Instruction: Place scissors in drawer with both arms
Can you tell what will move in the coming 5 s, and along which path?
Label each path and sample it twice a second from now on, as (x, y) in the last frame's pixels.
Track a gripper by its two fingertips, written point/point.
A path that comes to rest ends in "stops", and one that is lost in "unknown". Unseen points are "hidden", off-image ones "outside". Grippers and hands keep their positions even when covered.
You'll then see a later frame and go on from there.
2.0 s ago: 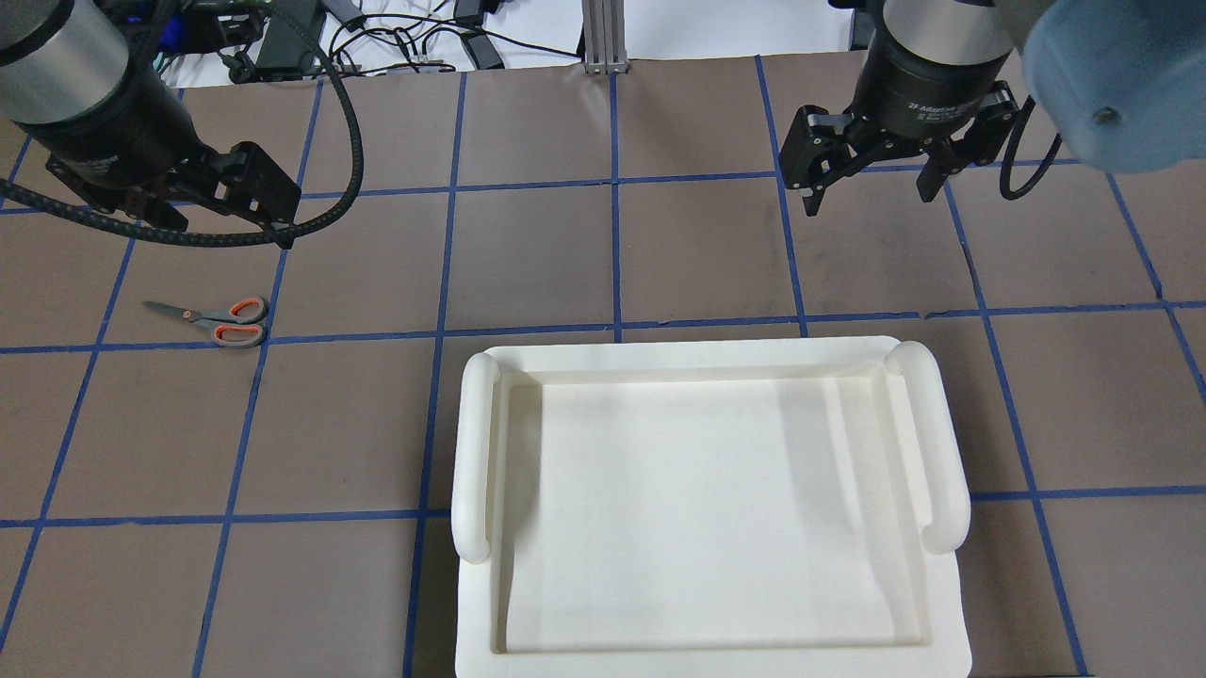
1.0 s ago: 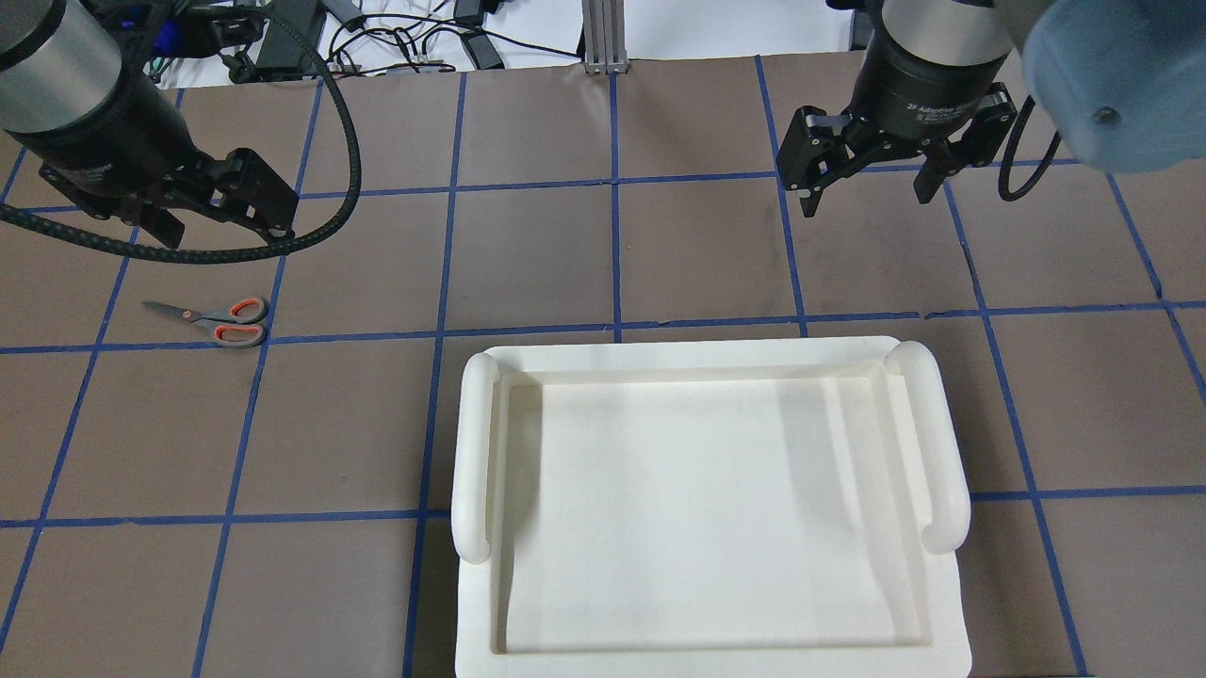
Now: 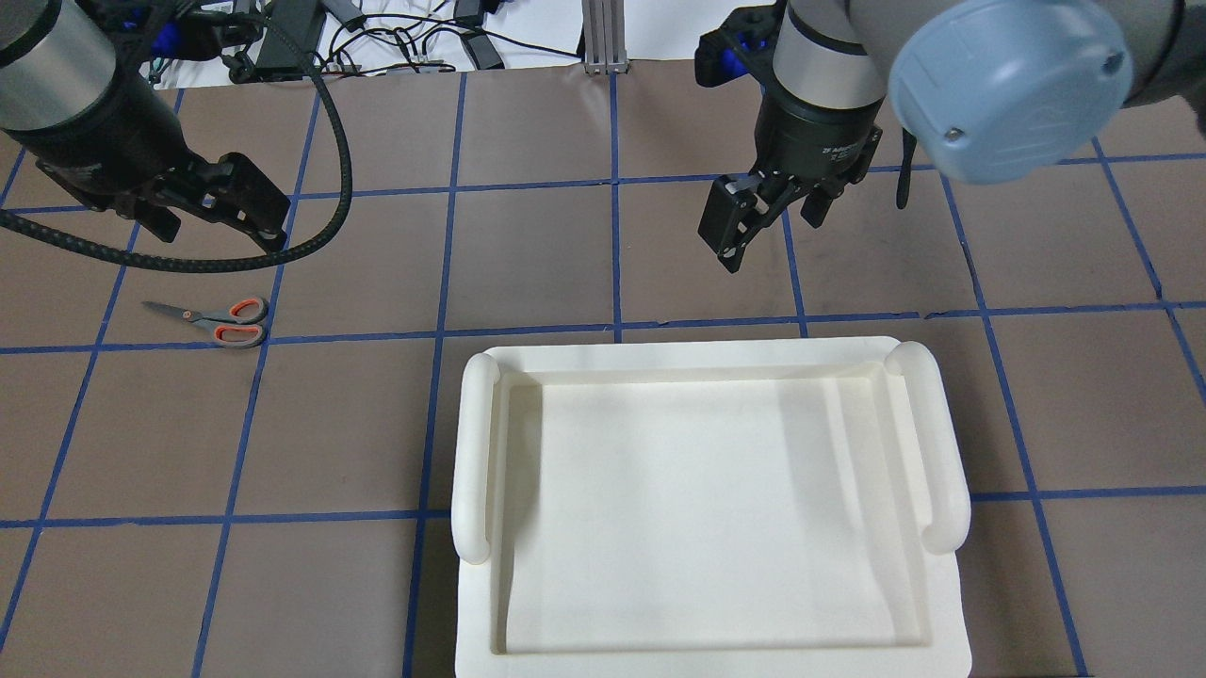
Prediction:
robot's left gripper: (182, 235)/(279, 247) (143, 237)/(223, 269) (120, 248)/(167, 299) (148, 243)/(159, 307) (160, 244)/(146, 308) (179, 260)/(149, 319) (182, 263)/(151, 319) (197, 274)/(168, 327) (202, 278)/(173, 329) (214, 284)/(186, 335) (223, 292)/(196, 340)
robot's right gripper: (733, 261)/(811, 222) (718, 281)/(751, 222) (715, 295)/(725, 235) (684, 315)/(683, 260) (687, 329)/(675, 277) (685, 346)/(676, 295) (672, 360)/(667, 312) (674, 373)/(667, 328) (672, 366)/(665, 320) (669, 352)/(662, 305) (674, 366)/(667, 321)

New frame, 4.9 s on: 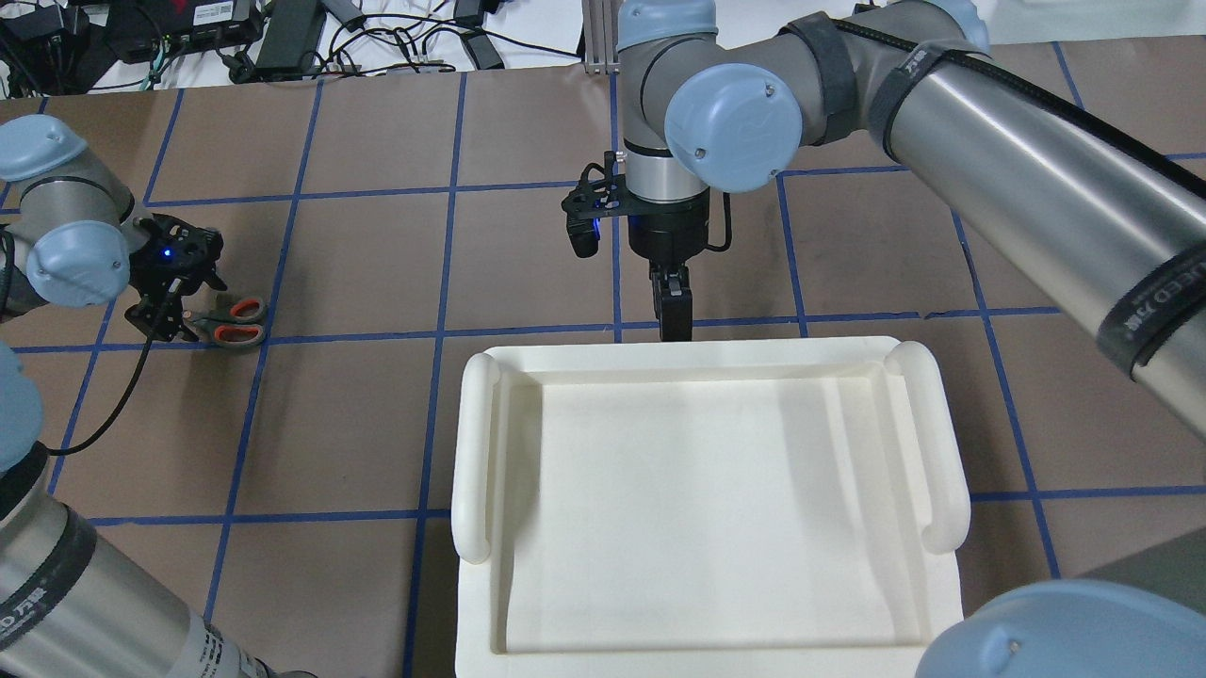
orange-handled scissors: (215, 320) (215, 320) (217, 318) (217, 316) (210, 316) (202, 309) (191, 288) (199, 269) (208, 239) (212, 222) (223, 216)
wooden drawer with white handle: hidden hidden hidden hidden (672, 424) (665, 402) (663, 383) (663, 369) (662, 349) (661, 335) (660, 323)
robot's left gripper: (221, 290)/(194, 339) (220, 293)/(196, 337) (217, 301)/(200, 331) (212, 306)/(202, 324) (205, 310)/(195, 326) (195, 300)/(185, 317) (184, 280)/(174, 297) (195, 258)/(184, 276) (199, 231)/(188, 250) (202, 210)/(190, 229) (216, 204)/(204, 224)
robot's right gripper: (674, 364)/(667, 319) (676, 370)/(668, 325) (675, 377)/(667, 333) (673, 378)/(666, 333) (669, 360)/(663, 327) (659, 333)/(652, 302) (652, 312)/(646, 281) (654, 297)/(646, 266) (650, 277)/(642, 247) (647, 261)/(639, 230) (647, 247)/(638, 216)

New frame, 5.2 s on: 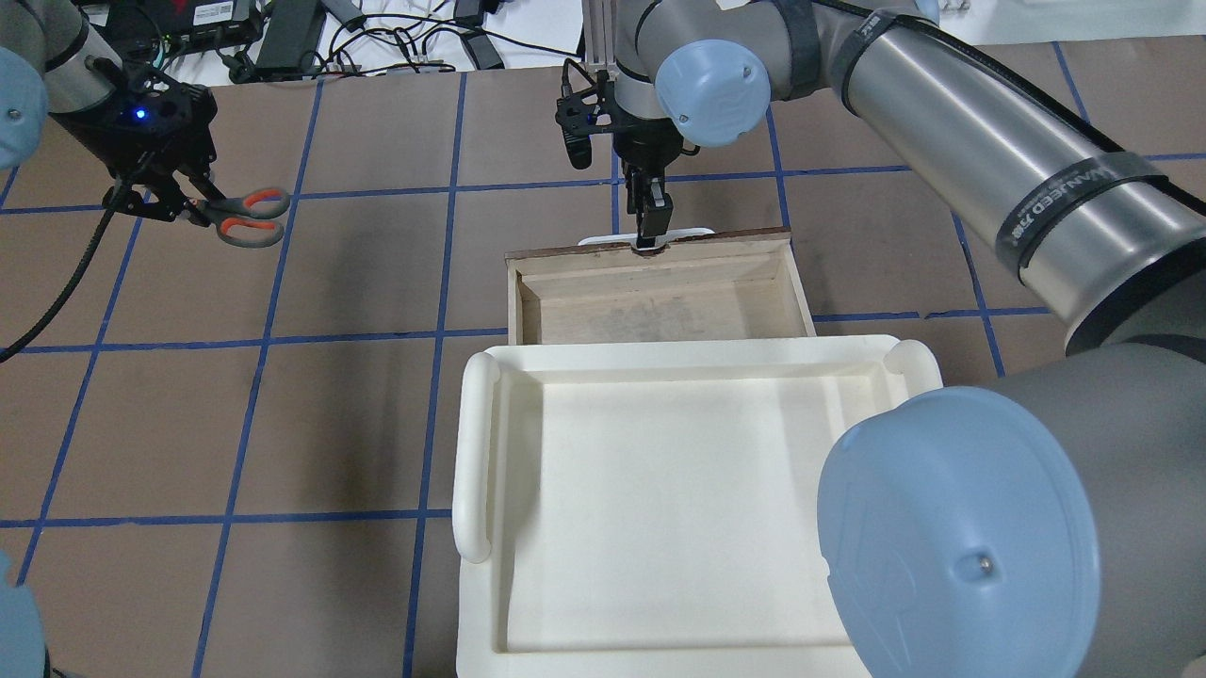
orange-handled scissors: (228, 215) (244, 213) (259, 215) (293, 218) (388, 220) (477, 231) (607, 257) (641, 281) (654, 296) (666, 311) (677, 328)
robot's left gripper: (218, 204)/(206, 224) (237, 203)/(224, 223) (246, 205)/(233, 226) (288, 207)/(274, 228) (389, 214)/(380, 236) (494, 231)/(490, 254) (584, 256)/(583, 279) (621, 278)/(622, 301) (633, 296)/(635, 318) (639, 310)/(642, 331) (647, 330)/(649, 352)
robot's right gripper: (646, 244)/(637, 212) (649, 245)/(637, 197) (659, 225)/(645, 170) (720, 175)/(713, 109) (830, 203)/(855, 130) (844, 214)/(925, 172) (850, 201)/(952, 186) stops

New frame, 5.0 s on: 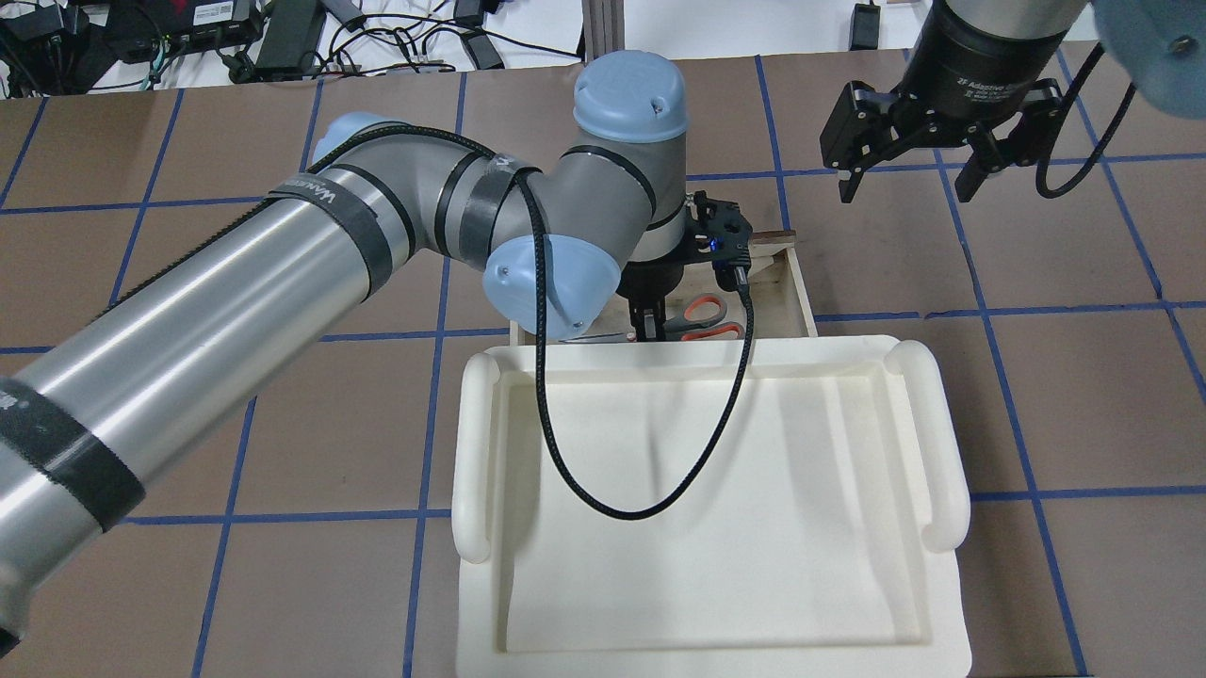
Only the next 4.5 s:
robot's left gripper: (647, 332)/(649, 353) (648, 333)/(651, 356) (639, 293)/(647, 358) (583, 228)/(596, 299) (480, 178)/(503, 245) (364, 155)/(398, 217) (293, 151)/(346, 203) (287, 184)/(367, 206) (256, 216)/(352, 220) (252, 223)/(350, 225)

